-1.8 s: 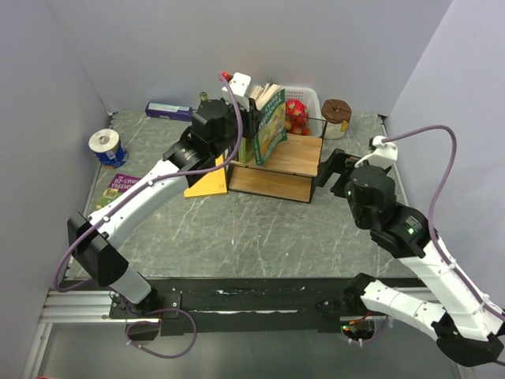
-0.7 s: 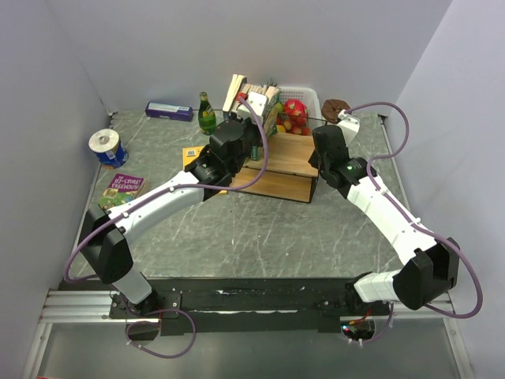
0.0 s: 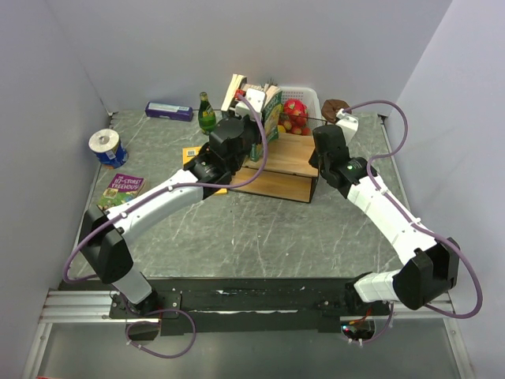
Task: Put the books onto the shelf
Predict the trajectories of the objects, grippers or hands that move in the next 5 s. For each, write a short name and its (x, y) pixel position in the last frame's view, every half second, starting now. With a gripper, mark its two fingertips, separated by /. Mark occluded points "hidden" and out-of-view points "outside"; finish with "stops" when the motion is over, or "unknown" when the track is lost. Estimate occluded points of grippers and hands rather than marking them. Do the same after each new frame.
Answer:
robot's left gripper: (252, 111)/(262, 114) (254, 101)/(275, 108) (228, 127)/(228, 127) (239, 146)/(239, 146) (250, 99)/(251, 99) (186, 112)/(188, 111) (184, 140)/(184, 140) (199, 145)/(199, 145) (205, 147)/(205, 147) (211, 148)/(211, 148) (215, 149)/(215, 149)
robot's right gripper: (319, 155)/(320, 156) (319, 155)/(320, 156) (318, 155)/(319, 156) (318, 155)/(319, 156) (316, 155)/(320, 156) (315, 127)/(324, 131) (297, 114)/(297, 114) (294, 96)/(294, 96) (284, 97)/(284, 97) (277, 96)/(277, 96) (273, 106)/(273, 106)

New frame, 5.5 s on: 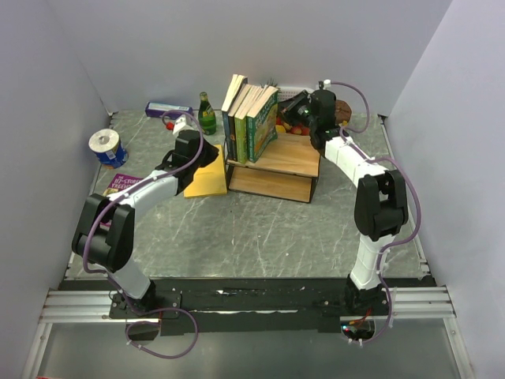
robot's left gripper: (217, 149)/(217, 149) (218, 150)/(218, 150) (220, 150)/(220, 150) (220, 151)/(220, 151) (218, 150)/(218, 150) (207, 140)/(207, 140) (169, 159)/(176, 153) (127, 194)/(140, 174) (97, 199)/(106, 180) (89, 201)/(100, 185) (95, 202)/(107, 188)
robot's right gripper: (270, 106)/(270, 106) (269, 107)/(269, 107) (269, 109)/(269, 109) (266, 110)/(266, 110) (275, 101)/(276, 103) (287, 93)/(294, 103) (297, 129)/(308, 135) (263, 201)/(274, 199) (241, 234)/(251, 228) (240, 240)/(249, 234) (240, 241)/(248, 235)

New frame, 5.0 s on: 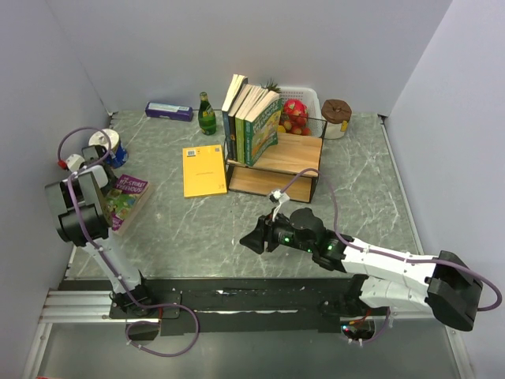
purple Treehouse book: (121, 203) (144, 214) (159, 225) (167, 231) (170, 234) (174, 238) (175, 238) (178, 241) (184, 248) (183, 251) (177, 252)
robot's left gripper: (96, 202)/(107, 188) (122, 206)/(133, 195) (153, 214)/(165, 205) (142, 210)/(154, 200) (154, 219)/(165, 210) (168, 218)/(176, 212) (173, 221)/(181, 215) (151, 228)/(161, 222) (175, 230)/(186, 226) (193, 225)/(201, 221) (188, 223)/(198, 218)
robot's right gripper: (240, 241)/(248, 235) (240, 240)/(249, 234) (236, 244)/(245, 239) (189, 247)/(204, 245) (175, 245)/(194, 252) (177, 245)/(197, 249) (197, 256)/(217, 255) (199, 262)/(220, 258) (193, 258)/(215, 255) (197, 262)/(217, 259) (190, 242)/(210, 237)

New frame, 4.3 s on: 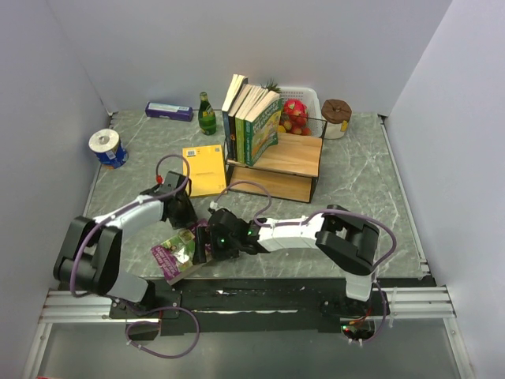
purple Treehouse book: (185, 250) (180, 251) (175, 251) (173, 249) (171, 247) (169, 248) (175, 255) (193, 252) (228, 233) (248, 240) (246, 240)
robot's left gripper: (187, 227)/(196, 223) (190, 225)/(199, 220) (170, 224)/(180, 216) (141, 224)/(149, 214) (156, 230)/(159, 224) (156, 228)/(159, 222) (155, 228)/(158, 223) (126, 206)/(132, 194) (149, 190)/(158, 178) (198, 196)/(200, 202) (208, 202)/(209, 218)
robot's right gripper: (194, 261)/(217, 257) (193, 254)/(213, 250) (181, 237)/(202, 230) (178, 241)/(198, 232) (179, 242)/(197, 234) (183, 241)/(190, 239) (184, 241)/(188, 239) (201, 257)/(205, 253) (240, 233)/(245, 229) (266, 232)/(270, 227) (255, 239)/(258, 233)

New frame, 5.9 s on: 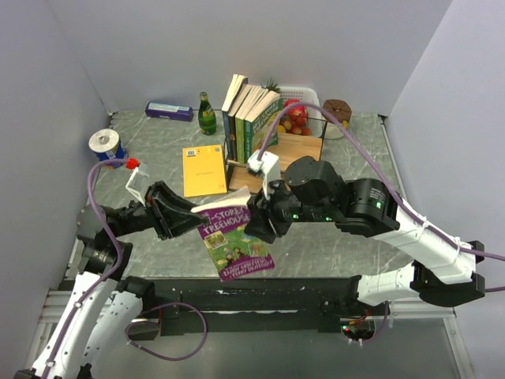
purple Treehouse book: (234, 235) (258, 147) (275, 101) (283, 122) (284, 130) (279, 127) (275, 128) stops
robot's left gripper: (208, 211)/(208, 216) (198, 118)/(201, 122) (265, 85)/(271, 88) (281, 106)/(287, 109) (273, 116)/(280, 119) (266, 118)/(272, 121) (262, 119)/(269, 122) (258, 120)/(265, 123) (251, 115)/(267, 121) (248, 105)/(266, 111) (228, 92)/(250, 97)
robot's right gripper: (244, 231)/(254, 217) (303, 170)/(336, 164) (316, 151)/(350, 156) (318, 160)/(349, 167) (315, 151)/(344, 162) (314, 153)/(334, 161) (316, 157)/(326, 160) (314, 155)/(324, 159) (312, 155)/(325, 160) (310, 153)/(327, 159) (316, 144)/(336, 152)

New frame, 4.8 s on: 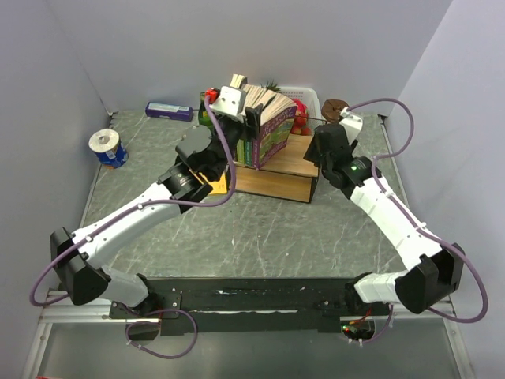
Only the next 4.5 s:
purple Treehouse book: (274, 131) (274, 131) (274, 131) (272, 131) (267, 128) (265, 127) (264, 126) (265, 126) (268, 127) (270, 127)
robot's left gripper: (241, 97)/(261, 104) (171, 82)/(184, 78) (194, 129)/(198, 124) (209, 117)/(212, 113) (226, 124)/(229, 121) (227, 124)/(230, 121) (225, 125)/(229, 122) (224, 126)/(228, 123) (220, 126)/(225, 123) (216, 127)/(221, 124)
robot's right gripper: (313, 150)/(332, 158) (311, 143)/(324, 147) (292, 144)/(292, 144) (284, 129)/(284, 129) (277, 124)/(277, 124) (272, 122)/(272, 122) (271, 121)/(271, 121) (273, 125)/(273, 125) (278, 128)/(278, 128) (285, 132)/(285, 132)

